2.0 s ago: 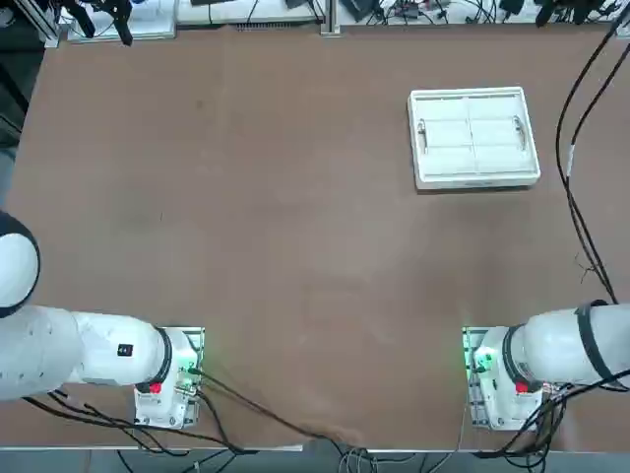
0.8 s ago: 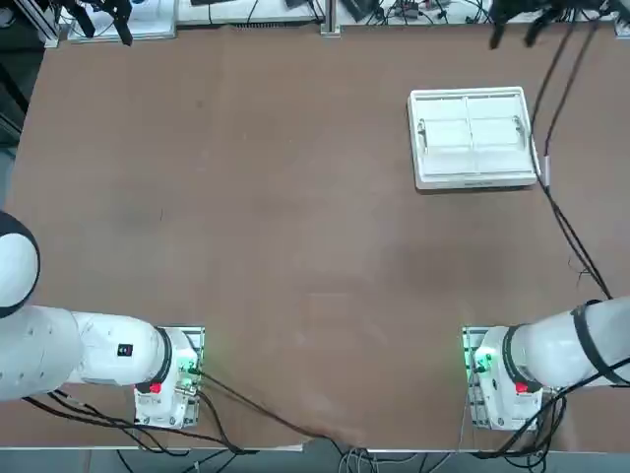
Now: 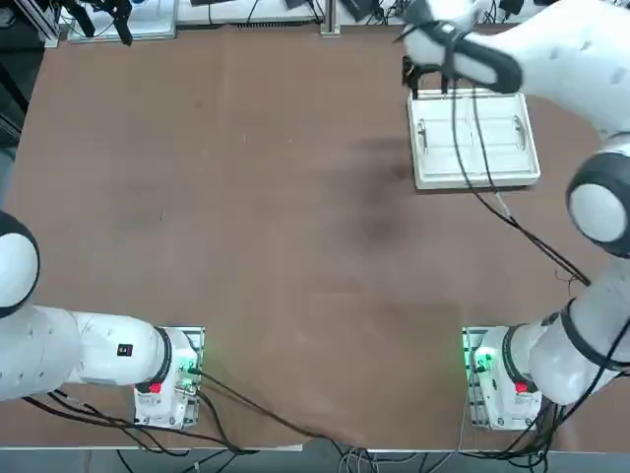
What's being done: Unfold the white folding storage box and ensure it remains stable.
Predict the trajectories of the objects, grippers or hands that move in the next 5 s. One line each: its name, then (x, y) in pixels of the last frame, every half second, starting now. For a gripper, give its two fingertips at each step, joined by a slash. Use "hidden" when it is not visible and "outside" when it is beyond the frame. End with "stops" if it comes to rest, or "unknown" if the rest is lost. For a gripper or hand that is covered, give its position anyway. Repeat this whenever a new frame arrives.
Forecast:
right gripper: (414, 98)/(444, 93) (403, 117)/(429, 111) (398, 124)/(422, 118) (398, 127)/(420, 121) (402, 132)/(424, 125) (407, 134)/(427, 126) (408, 136)/(427, 127) (408, 137)/(427, 130) stops

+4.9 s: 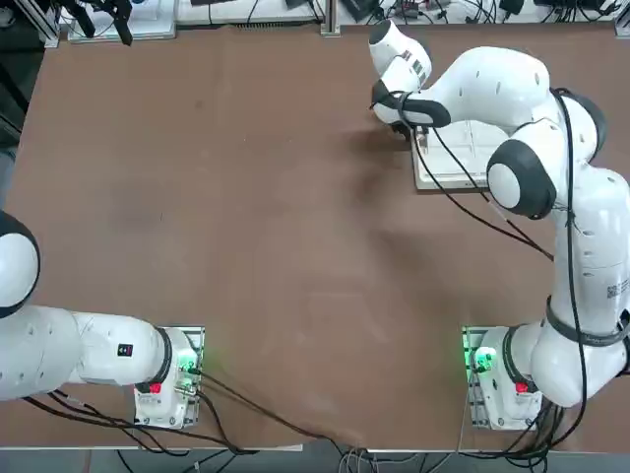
white folding storage box: (474, 138) (474, 138) (474, 138) (474, 138) (474, 138) (474, 137) (475, 135) (478, 131) (481, 125) (484, 119) (486, 115)
right gripper: (408, 140)/(427, 133) (409, 140)/(426, 134) (410, 141)/(426, 134) (412, 141)/(425, 135) (413, 140)/(423, 135) (415, 138)/(422, 134) (416, 133)/(423, 129) (418, 124)/(425, 121) (420, 114)/(427, 110) (423, 104)/(430, 101) (424, 96)/(431, 93)

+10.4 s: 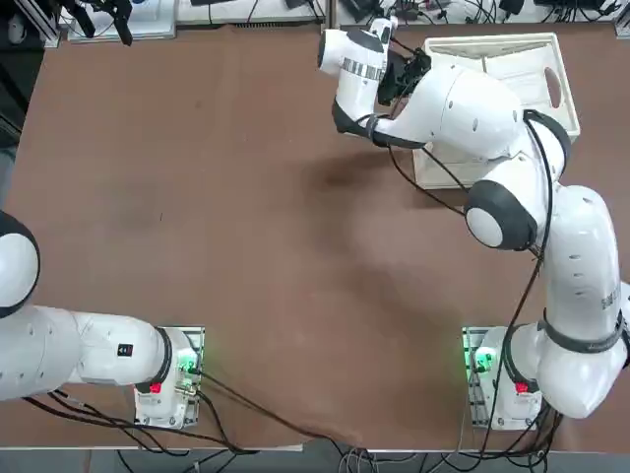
right gripper: (428, 89)/(436, 86) (430, 84)/(441, 79) (431, 79)/(447, 73) (442, 61)/(457, 56) (468, 42)/(478, 39) (472, 51)/(482, 49) (476, 59)/(485, 58) (475, 70)/(483, 73) (469, 79)/(475, 84) (458, 89)/(464, 95) (449, 98)/(454, 104)

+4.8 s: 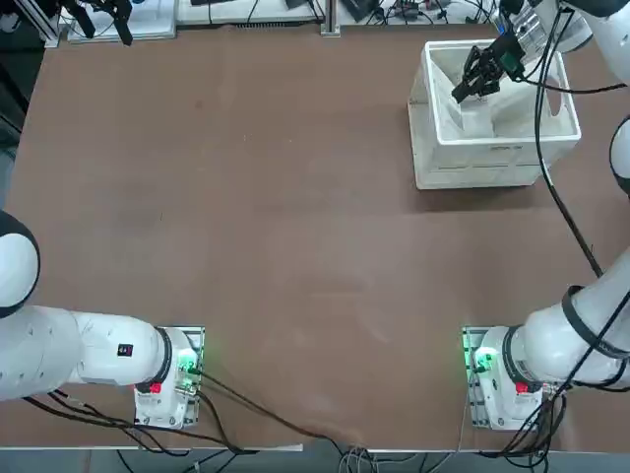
right gripper: (454, 95)/(459, 102) (445, 101)/(450, 107) (436, 99)/(439, 105) (435, 100)/(439, 106) (438, 108)/(443, 114) (476, 116)/(484, 118) (507, 119)/(515, 119) (521, 129)/(529, 126) (530, 133)/(537, 129) (534, 133)/(541, 129) (537, 133)/(545, 129)

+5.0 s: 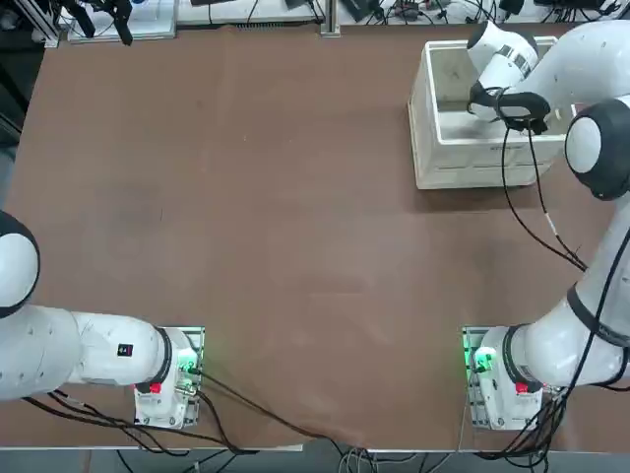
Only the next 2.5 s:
right gripper: (537, 133)/(545, 129) (529, 122)/(537, 119) (519, 104)/(529, 102) (524, 70)/(534, 68) (540, 33)/(564, 33) outside

